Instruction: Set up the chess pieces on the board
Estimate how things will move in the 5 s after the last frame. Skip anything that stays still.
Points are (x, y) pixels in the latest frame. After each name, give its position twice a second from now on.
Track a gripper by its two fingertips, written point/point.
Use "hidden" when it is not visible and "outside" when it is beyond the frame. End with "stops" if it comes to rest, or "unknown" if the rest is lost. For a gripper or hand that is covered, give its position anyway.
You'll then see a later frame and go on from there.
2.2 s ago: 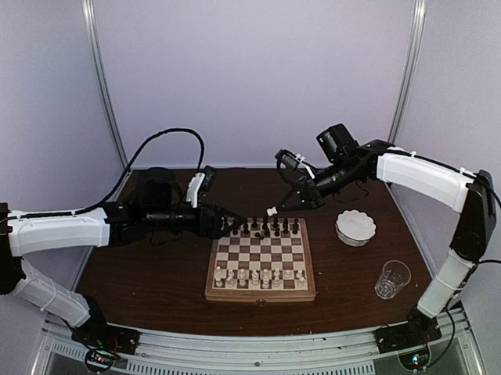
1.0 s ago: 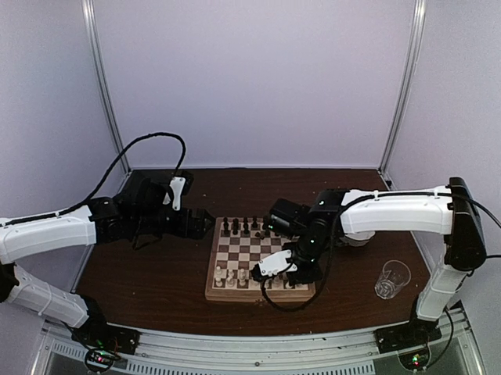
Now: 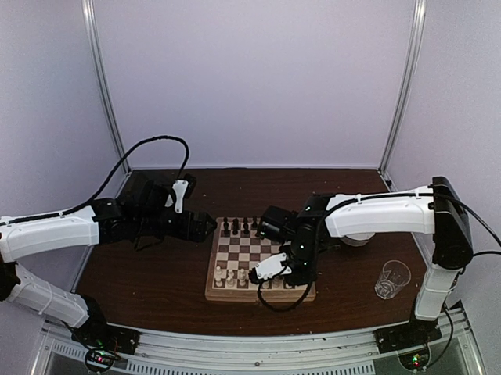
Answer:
robot's left gripper: (189, 219)/(216, 225) (189, 222)/(216, 227) (194, 224)/(217, 229) (204, 222)/(225, 226) (193, 221)/(215, 225) (193, 222)/(214, 226) (193, 222)/(214, 226) (194, 224)/(215, 228) (195, 225)/(217, 229) (195, 226)/(217, 230) (200, 235)/(221, 237)
robot's right gripper: (291, 283)/(290, 280) (292, 285)/(290, 278) (294, 275)/(291, 263) (277, 237)/(279, 227) (258, 238)/(261, 228) (257, 239)/(261, 230) (257, 241)/(261, 233) (257, 245)/(260, 238) (259, 246)/(262, 239) (260, 245)/(262, 242) (264, 246)/(265, 244)

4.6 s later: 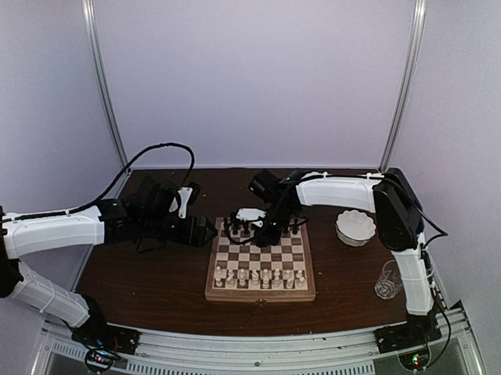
black pawn: hidden hidden (256, 240) (253, 243) (252, 244) (252, 240) (251, 219) (250, 201) (249, 198) (252, 202) (255, 205)
robot's left gripper: (195, 228)/(216, 232) (203, 241)/(223, 241) (230, 245)/(242, 239) (241, 245)/(248, 240) (246, 243)/(250, 239) (249, 239)/(251, 237) (246, 205)/(247, 203) (246, 197)/(246, 196) (246, 197)/(246, 195) (243, 204)/(246, 198) (215, 206)/(229, 197)
robot's right gripper: (260, 245)/(261, 242) (263, 243)/(264, 241) (258, 241)/(258, 239) (255, 245)/(255, 243) (253, 246)/(254, 244) (254, 246)/(255, 241) (267, 207)/(270, 207) (253, 195)/(254, 200) (249, 198)/(249, 201) (250, 202)/(250, 202) (258, 206)/(258, 206)

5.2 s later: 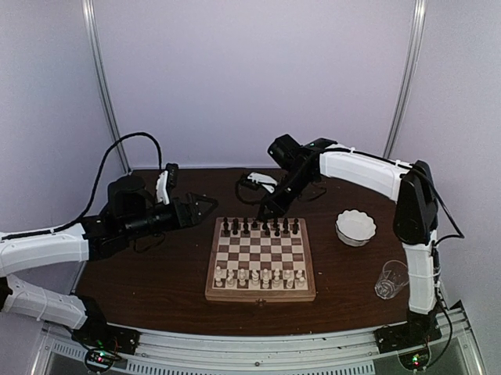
black pawn: (259, 220) (257, 227) (256, 230) (256, 232) (257, 233) (258, 235) (260, 237) (261, 239) hidden hidden hidden
robot's left gripper: (198, 208)/(216, 202) (185, 213)/(207, 209) (186, 214)/(208, 210) (186, 215)/(209, 211) (188, 216)/(210, 212) (189, 217)/(211, 213) stops
robot's right gripper: (260, 220)/(261, 218) (259, 231)/(260, 229) (260, 231)/(261, 229) (261, 234)/(262, 232) (260, 235)/(261, 232) (261, 236)/(262, 233) (260, 235)/(262, 231) (261, 238)/(263, 232) (263, 245)/(266, 239) (270, 249)/(272, 244) (268, 248)/(270, 242)

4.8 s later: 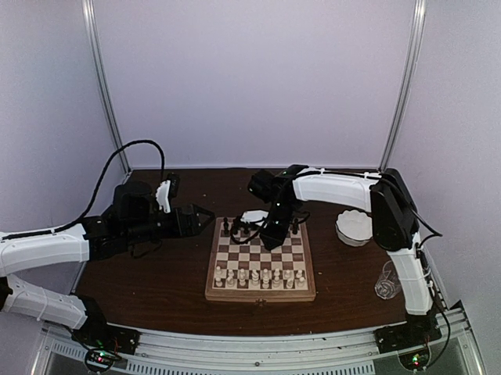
black pawn: hidden hidden hidden (251, 238) (250, 240) (247, 242) (247, 242) (247, 238) (247, 229) (239, 200) (239, 187)
robot's left gripper: (192, 219)/(214, 215) (191, 219)/(213, 216) (191, 222)/(213, 219) (218, 242)/(230, 238) (234, 241)/(241, 236) (240, 238)/(244, 235) (241, 238)/(245, 234) (242, 239)/(245, 236) (245, 235)/(246, 233) (232, 195)/(233, 194) (235, 185)/(236, 184)
robot's right gripper: (269, 248)/(271, 244) (265, 248)/(268, 242) (262, 246)/(263, 245) (255, 237)/(256, 236) (250, 242)/(250, 240) (249, 244)/(249, 243) (248, 245)/(249, 244) (248, 243)/(248, 242) (249, 241)/(251, 235) (263, 192)/(265, 197) (245, 179)/(244, 188)

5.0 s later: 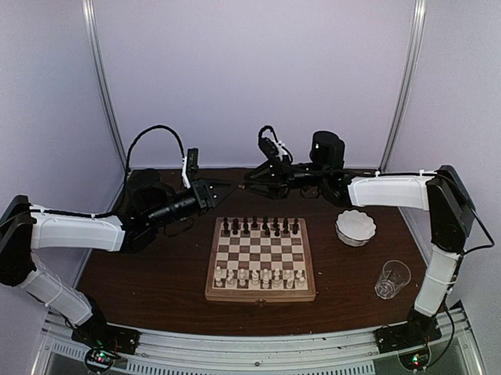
black pawn: (240, 187) (238, 185) (240, 187) (249, 196) (256, 218) (255, 227) (255, 229) (256, 232) stops
robot's left gripper: (235, 185)/(236, 184) (235, 182)/(236, 181) (234, 186)/(236, 182) (198, 191)/(213, 183) (177, 200)/(198, 195) (174, 202)/(195, 198) (175, 204)/(197, 200) (176, 206)/(197, 202) stops
robot's right gripper: (244, 180)/(244, 188) (240, 184)/(240, 189) (239, 184)/(239, 185) (251, 195)/(252, 195) (258, 218)/(259, 216) (262, 226)/(262, 224) (262, 230)/(263, 227) (260, 233)/(261, 230) stops

